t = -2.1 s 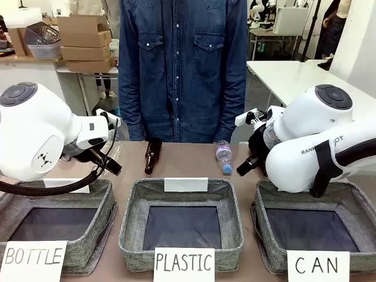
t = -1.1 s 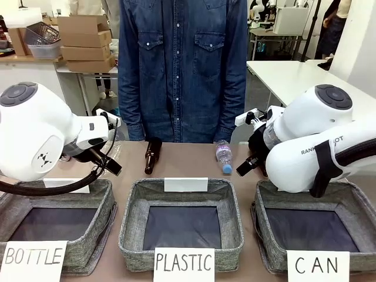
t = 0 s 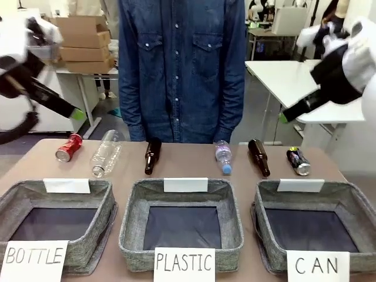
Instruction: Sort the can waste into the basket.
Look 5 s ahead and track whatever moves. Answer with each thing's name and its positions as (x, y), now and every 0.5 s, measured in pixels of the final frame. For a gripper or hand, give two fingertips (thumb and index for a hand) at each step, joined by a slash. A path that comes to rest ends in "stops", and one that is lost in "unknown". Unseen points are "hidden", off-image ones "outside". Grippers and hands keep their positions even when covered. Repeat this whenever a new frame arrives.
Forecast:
brown glass bottle: (259, 157) (259, 157) (259, 157) (259, 157) (259, 157) (255, 152) (234, 129) (208, 90) (182, 52) (173, 39) (105, 92)
hand on the left: outside outside outside outside outside outside outside outside (161, 49)/(156, 62) (167, 50)/(176, 62) (122, 87)/(90, 100)
hand on the right: outside outside outside outside (226, 127)/(228, 133) (245, 153)/(264, 157) (224, 127)/(244, 135) (203, 90)/(208, 101) (183, 53)/(172, 66) (193, 29)/(178, 39) (206, 140)/(210, 143)
robot's left gripper: (80, 117)/(58, 100) (88, 139)/(74, 129) (38, 101)/(48, 121) (22, 70)/(40, 101) (25, 76)/(41, 105) stops
robot's right gripper: (308, 107)/(282, 119) (293, 124)/(273, 125) (327, 120)/(335, 90) (335, 114)/(345, 77) (334, 120)/(337, 88) (369, 127)/(344, 114) (362, 123)/(354, 108) outside/(375, 106) (347, 120)/(323, 111) (320, 151)/(294, 148) (324, 149)/(298, 149)

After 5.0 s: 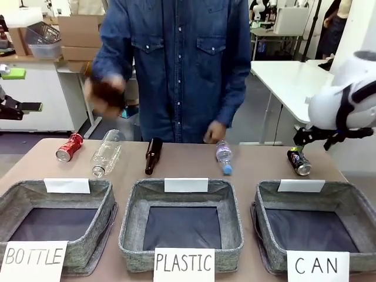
black soda can: (299, 160) (299, 160) (300, 160) (301, 160) (301, 160) (313, 166) (325, 172) (336, 177) (327, 193) (305, 223) (301, 224)
large clear plastic bottle: (107, 153) (107, 153) (107, 153) (107, 153) (107, 153) (107, 153) (107, 153) (107, 153) (107, 154) (115, 144) (153, 88)
brown glass bottle: (105, 92) (42, 211) (50, 217) (58, 223) stops
hand on the left: (122, 87)/(90, 100) (58, 208)/(24, 213) (95, 179)/(73, 182) (132, 150)/(122, 152) outside outside outside outside (130, 127)/(116, 135) (130, 136)/(103, 143) (152, 81)/(151, 94)
hand on the right: (206, 140)/(210, 143) (218, 142)/(223, 145) (215, 143)/(219, 147) (212, 145)/(216, 149) (206, 145)/(210, 149) (208, 145)/(212, 149) (210, 145)/(214, 150) (211, 145)/(216, 150) (214, 145)/(218, 150) stops
robot's right gripper: (324, 149)/(298, 149) (313, 152)/(290, 154) (311, 160)/(287, 161) (303, 161)/(292, 161) (303, 161)/(293, 162) (304, 154)/(294, 155) (321, 141)/(313, 144) (326, 176)/(327, 184) (330, 170)/(333, 188) (329, 171)/(333, 188) (327, 170)/(329, 186)

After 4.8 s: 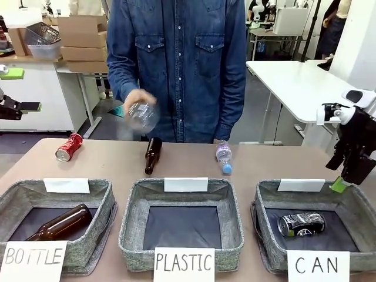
large clear plastic bottle: (143, 116) (169, 47) (169, 56) (188, 179) (181, 223) stops
hand on the left: (154, 102)/(128, 116) (149, 49)/(186, 60) (151, 56)/(187, 73) (189, 152)/(171, 194) (198, 217)/(184, 231) (176, 147)/(167, 159) outside outside outside outside (163, 135)/(156, 141)
robot's left gripper: (24, 77)/(41, 105) (24, 77)/(40, 106) (24, 77)/(40, 106) (24, 77)/(40, 106) (24, 77)/(40, 106) (24, 77)/(40, 106) (44, 98)/(38, 115) (49, 122)/(28, 125) (58, 127)/(39, 131) (72, 137)/(55, 140) (79, 145)/(65, 146)
robot's right gripper: (330, 169)/(334, 188) (308, 155)/(306, 155) (285, 112)/(288, 83) stops

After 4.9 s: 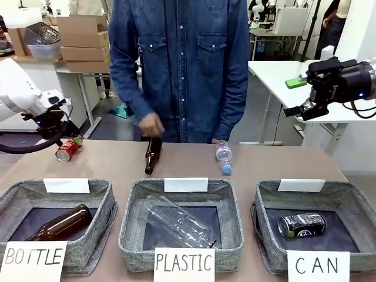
red soda can: (69, 147) (66, 148) (65, 145) (58, 135) (37, 106) hidden hidden hidden hidden (39, 116) (98, 137)
brown glass bottle: (153, 155) (153, 155) (161, 91) (166, 41) (150, 58) (74, 146) (30, 202) (35, 213) (38, 222) stops
hand on the left: (163, 130)/(158, 136) (163, 155)/(146, 158) (161, 92)/(167, 96) (158, 43)/(184, 46) (144, 60)/(162, 65) (81, 145)/(63, 151) (63, 181)/(30, 188) (111, 147)/(96, 154) (149, 119)/(150, 127) outside outside
hand on the right: (213, 144)/(217, 149) (214, 145)/(218, 150) (213, 145)/(217, 150) (212, 145)/(216, 150) (213, 146)/(217, 150) (213, 145)/(218, 150) (213, 145)/(217, 150) (210, 146)/(215, 150) (207, 146)/(211, 151) stops
robot's left gripper: (79, 143)/(61, 145) (72, 150)/(68, 150) (73, 150)/(65, 150) (71, 138)/(64, 140) (36, 112)/(35, 116) outside outside outside outside (47, 119)/(53, 123) (106, 140)/(113, 137)
robot's right gripper: (284, 113)/(287, 85) (284, 113)/(287, 85) (284, 113)/(287, 85) (284, 113)/(287, 85) (285, 113)/(287, 84) (284, 113)/(287, 85) (285, 113)/(287, 85) (285, 113)/(287, 85) (284, 113)/(287, 85) (299, 106)/(302, 77) (353, 94)/(356, 64)

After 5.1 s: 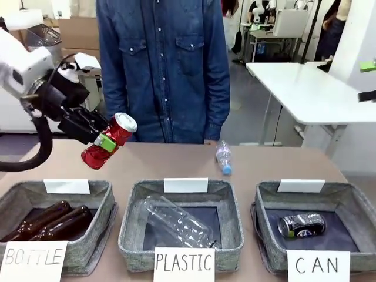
red soda can: (109, 141) (112, 156) (147, 151) (242, 168) (318, 183) (323, 186) (308, 244) stops
small water bottle with blue cap: (224, 156) (224, 156) (224, 156) hidden (177, 55) (177, 59) (180, 65) (180, 66) (180, 68) (190, 111) (202, 163)
hand on the right: (205, 145)/(209, 149) (206, 144)/(210, 149) (218, 130)/(234, 137) outside (190, 58)/(172, 61) (188, 58)/(172, 63) (188, 56)/(176, 70) (188, 57)/(175, 76) (187, 59)/(175, 81) (193, 100)/(191, 121) (199, 150)/(212, 169)
robot's left gripper: (113, 146)/(119, 142) (119, 163)/(123, 156) (159, 162)/(163, 153) (272, 183)/(275, 171) (314, 194)/(317, 185) (320, 198)/(328, 178) (319, 195)/(327, 175) (304, 185)/(314, 167) (203, 133)/(208, 115) (97, 108)/(100, 102) (22, 122)/(29, 139)
robot's right gripper: (358, 96)/(361, 66) (363, 102)/(366, 73) (371, 98)/(374, 68) outside outside outside outside outside outside (316, 95)/(319, 64) (296, 86)/(301, 53)

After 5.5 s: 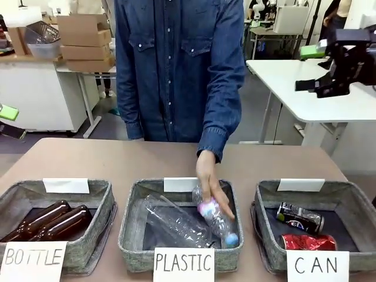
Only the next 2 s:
small water bottle with blue cap: (215, 216) (216, 221) (216, 225) stops
hand on the right: (206, 201)/(233, 218) (203, 155)/(210, 169) (204, 134)/(203, 143) (209, 143)/(212, 148) (207, 143)/(211, 148)

